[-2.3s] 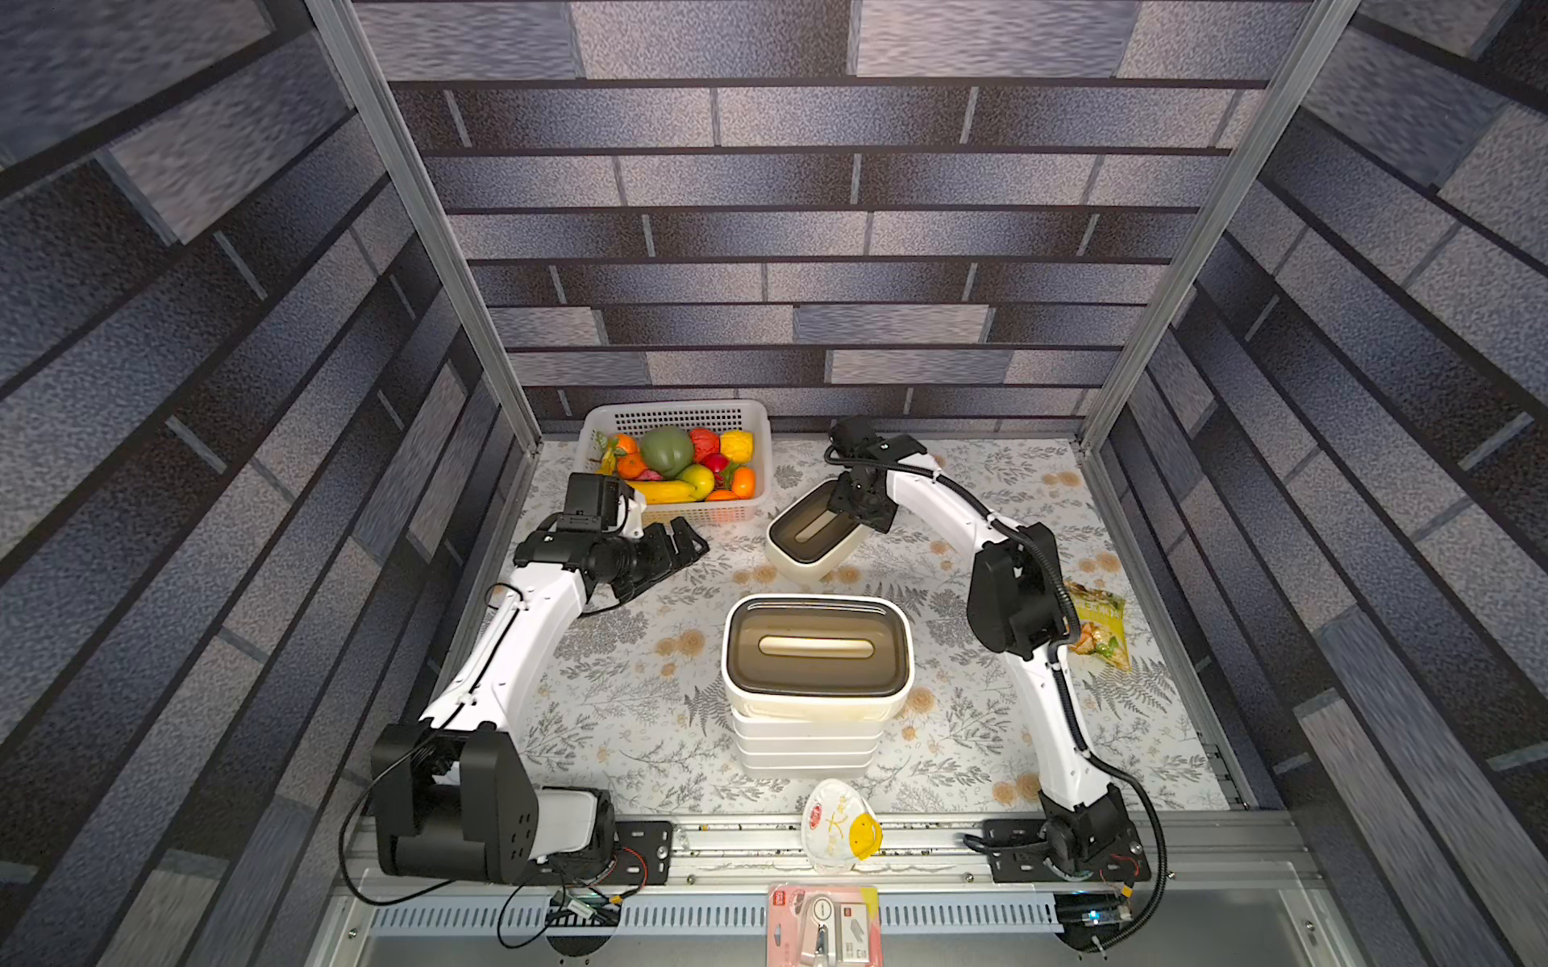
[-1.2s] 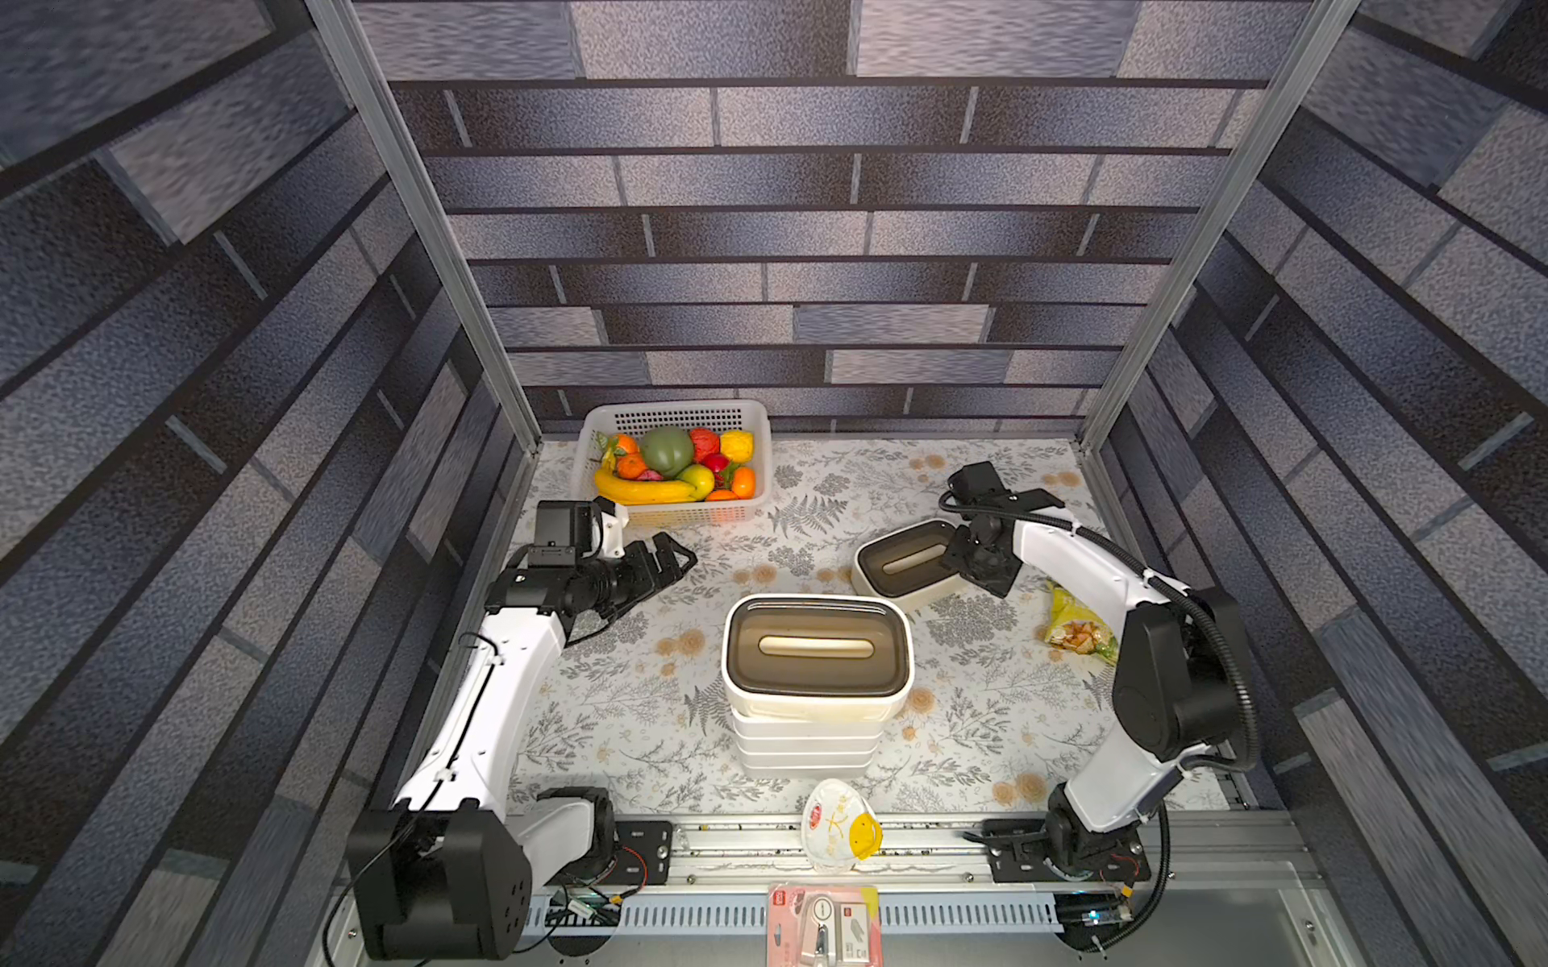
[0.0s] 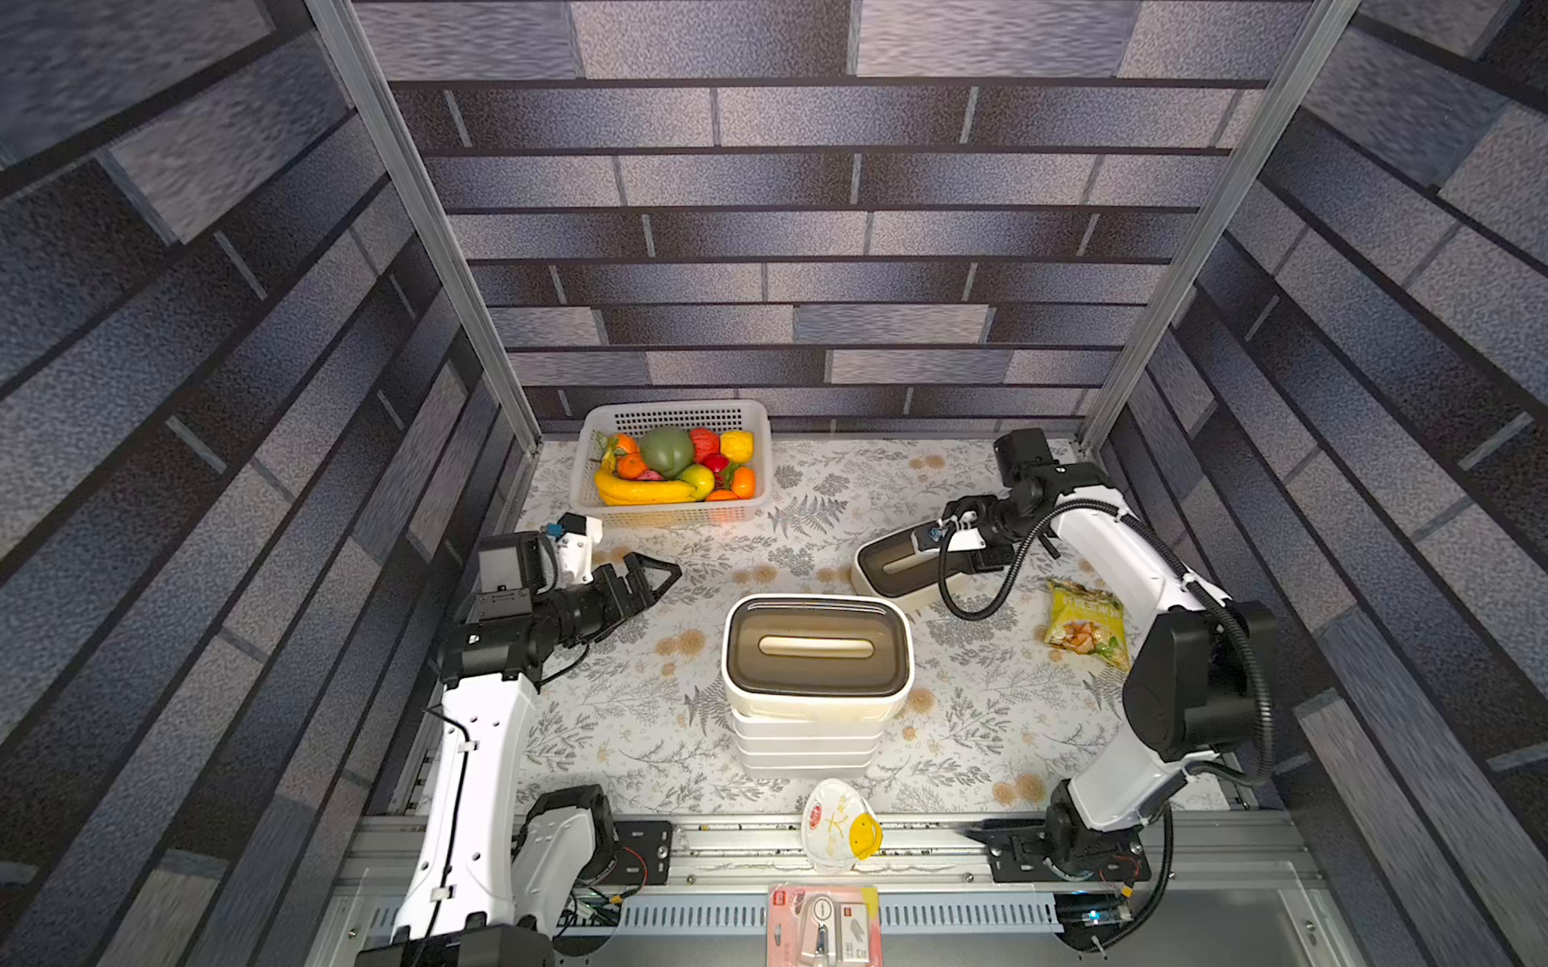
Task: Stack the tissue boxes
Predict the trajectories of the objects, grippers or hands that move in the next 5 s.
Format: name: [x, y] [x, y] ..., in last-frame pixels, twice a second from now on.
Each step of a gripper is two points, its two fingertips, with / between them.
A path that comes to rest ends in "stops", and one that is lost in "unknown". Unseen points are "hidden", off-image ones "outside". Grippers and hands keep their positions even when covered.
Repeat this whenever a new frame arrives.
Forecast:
cream tissue box with brown lid: [909, 563] [909, 563] [909, 563] [909, 563] [911, 562] [916, 549] [926, 534] [938, 522] [943, 503] [907, 505] [876, 527]
robot's left gripper: [641, 599]/[678, 572] [651, 601]/[684, 571] [651, 601]/[684, 571] [650, 603]/[684, 574] [649, 604]/[684, 575] [648, 607]/[683, 578] [642, 612]/[679, 586] [640, 602]/[677, 580] [637, 594]/[669, 573] [648, 614]/[677, 596] [658, 631]/[686, 623]
robot's right gripper: [950, 568]/[939, 531] [937, 593]/[921, 560] [934, 590]/[920, 559] [934, 592]/[922, 564] [930, 591]/[919, 564] [926, 590]/[919, 565] [936, 565]/[938, 536] [947, 562]/[954, 530] [948, 542]/[960, 510] [913, 551]/[922, 512] [889, 582]/[894, 537]

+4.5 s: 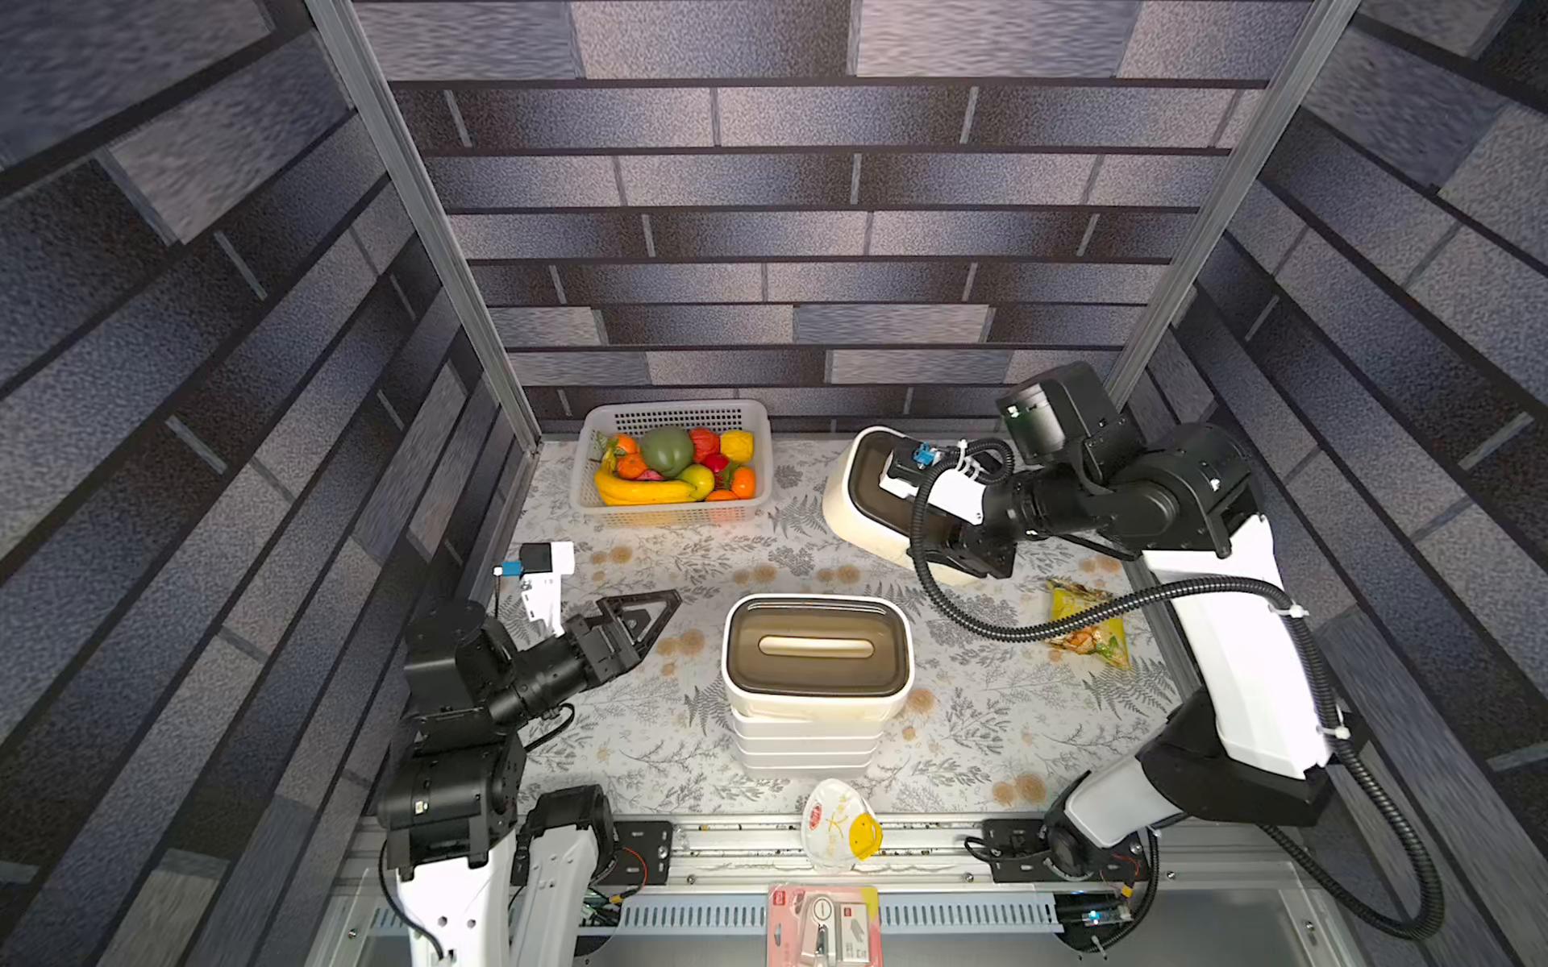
cream tissue box with brown lid: [907, 505] [876, 527] [849, 558] [844, 566] [840, 583] [837, 606] [837, 614] [835, 619] [832, 624] stops
robot's left gripper: [648, 614]/[677, 596] [658, 631]/[686, 623] [662, 634]/[689, 630] [663, 631]/[691, 634] [661, 615]/[691, 620] [671, 611]/[699, 619] [675, 615]/[705, 625] stops
robot's right gripper: [913, 551]/[922, 512] [889, 582]/[894, 537] [867, 620]/[868, 569] [854, 632]/[859, 580] [853, 646]/[859, 595] [849, 666]/[851, 615] [851, 674]/[852, 623] [843, 675]/[844, 624] [832, 678]/[832, 628] stops

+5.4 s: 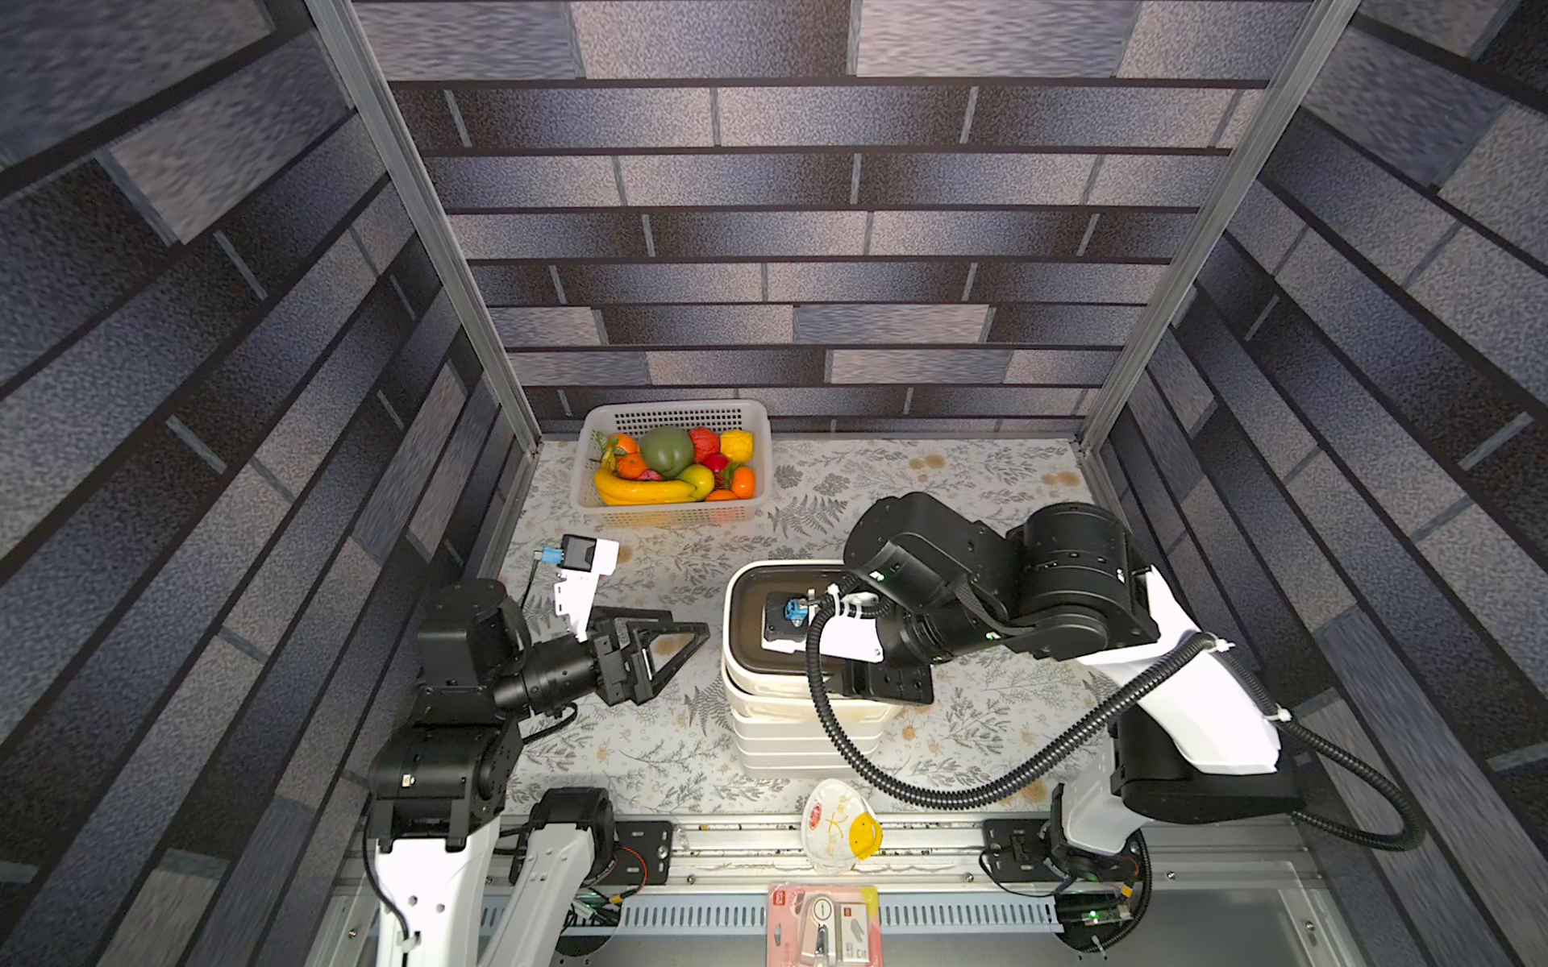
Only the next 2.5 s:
robot's left gripper: [673, 617]/[707, 630] [673, 619]/[708, 633] [666, 607]/[704, 626] [645, 565]/[692, 580] [538, 569]/[590, 529] [542, 642]/[598, 613]
robot's right gripper: [826, 686]/[824, 636] [824, 687]/[821, 628] [826, 679]/[824, 611] [845, 659]/[854, 555] [940, 478]/[1009, 457] [980, 605]/[1039, 605]

